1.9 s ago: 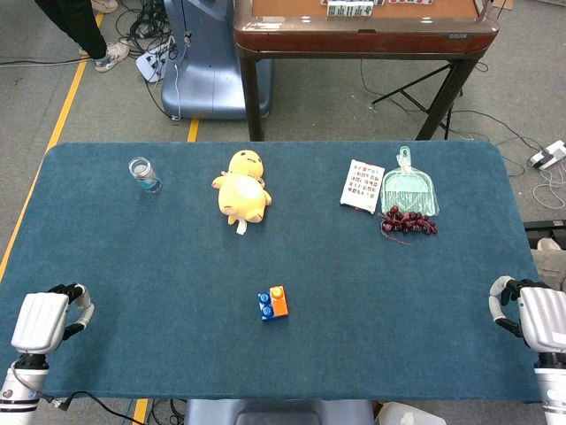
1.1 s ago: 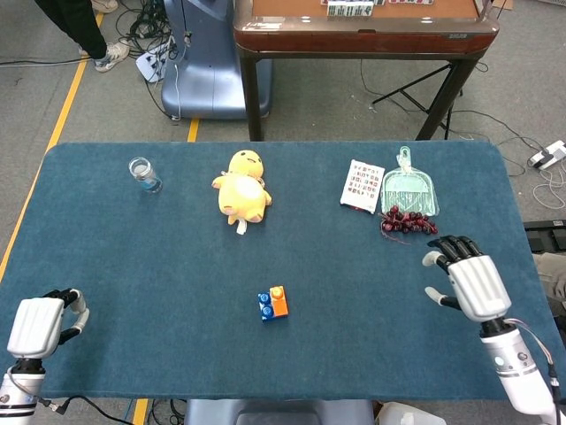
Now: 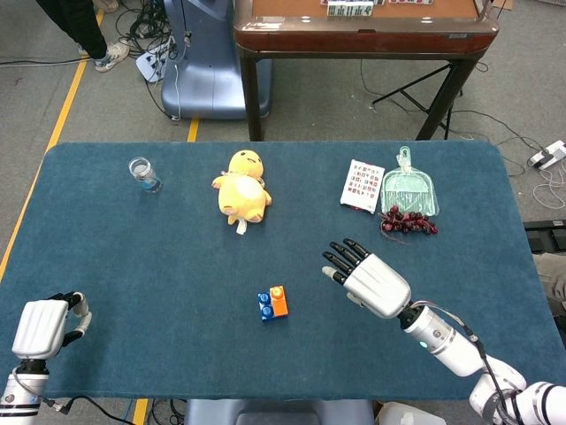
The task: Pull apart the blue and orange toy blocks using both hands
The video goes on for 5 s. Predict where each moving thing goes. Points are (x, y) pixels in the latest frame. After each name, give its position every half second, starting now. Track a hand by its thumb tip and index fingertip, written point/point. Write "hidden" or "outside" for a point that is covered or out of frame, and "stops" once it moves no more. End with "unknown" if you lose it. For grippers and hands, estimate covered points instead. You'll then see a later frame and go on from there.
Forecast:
left robot hand: (89, 313)/(80, 313) (91, 315)/(81, 314) (93, 317)/(83, 316) (95, 319)/(85, 318) (96, 320)/(86, 319) (97, 322)/(87, 321) (97, 323)/(88, 322) stops
right robot hand: (348, 295)/(323, 269) (333, 300)/(302, 277) (314, 299)/(287, 285) (302, 301)/(277, 289) (292, 303)/(268, 290) (291, 302)/(262, 291) (290, 303)/(257, 292) (289, 303)/(256, 292) (288, 303)/(258, 292) (290, 303)/(264, 295) (291, 303)/(264, 296)

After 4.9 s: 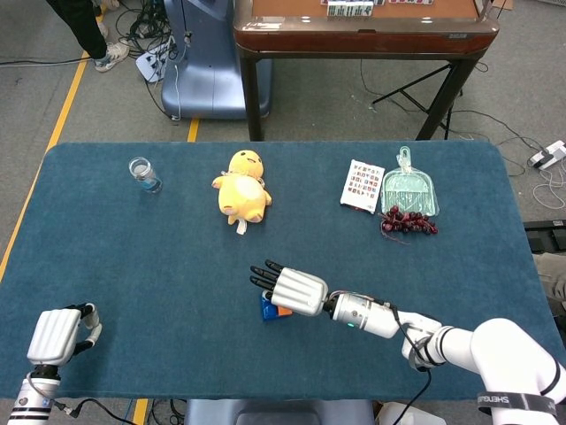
blue toy block: (273, 306) (272, 305) (274, 297) (282, 283) (289, 268) (291, 255) (287, 247) (279, 245) (268, 245) (257, 245) (250, 246)
orange toy block: (284, 301) (282, 301) (284, 297) (293, 286) (300, 273) (303, 259) (296, 254) (287, 251) (276, 251) (266, 253) (258, 253)
left robot hand: (100, 325)/(90, 324) (101, 326)/(91, 325) (103, 324)/(93, 322) (112, 315)/(103, 313) (134, 301)/(130, 273) (168, 288)/(163, 234) (192, 280)/(182, 224) (209, 273)/(197, 217) (224, 270)/(212, 215) (234, 269)/(225, 215) (238, 269)/(230, 216)
right robot hand: (291, 303)/(264, 296) (289, 304)/(263, 297) (291, 301)/(268, 291) (300, 290)/(281, 274) (308, 278)/(295, 259) (310, 267)/(304, 247) (301, 263)/(299, 243) (291, 261)/(291, 241) (280, 261)/(280, 240) (269, 262)/(269, 241) (262, 263)/(261, 242)

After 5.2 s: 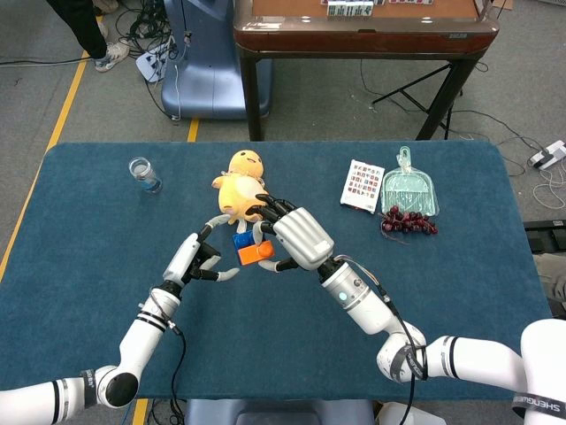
blue toy block: (248, 246) (247, 244) (245, 245) (243, 248) (243, 249) (243, 251) (241, 252) (240, 254) (239, 264) (234, 271) (231, 273)
orange toy block: (256, 253) (254, 251) (252, 251) (250, 253) (250, 254) (249, 256) (250, 256) (256, 254) (285, 251) (309, 255) (337, 247)
left robot hand: (238, 270)/(230, 216) (241, 272)/(235, 219) (243, 270)/(237, 220) (243, 268)/(239, 225) (243, 269)/(241, 233) (244, 270)/(240, 235) (243, 271)/(239, 236) (243, 272)/(239, 237) (242, 279)/(238, 244) (237, 286)/(237, 240) (196, 283)/(194, 232)
right robot hand: (259, 263)/(258, 242) (257, 260)/(256, 240) (255, 261)/(255, 240) (254, 263)/(253, 243) (253, 264)/(253, 244) (252, 266)/(252, 245) (252, 265)/(252, 245) (259, 264)/(260, 244) (287, 261)/(285, 237) (309, 267)/(297, 219) (352, 262)/(337, 208)

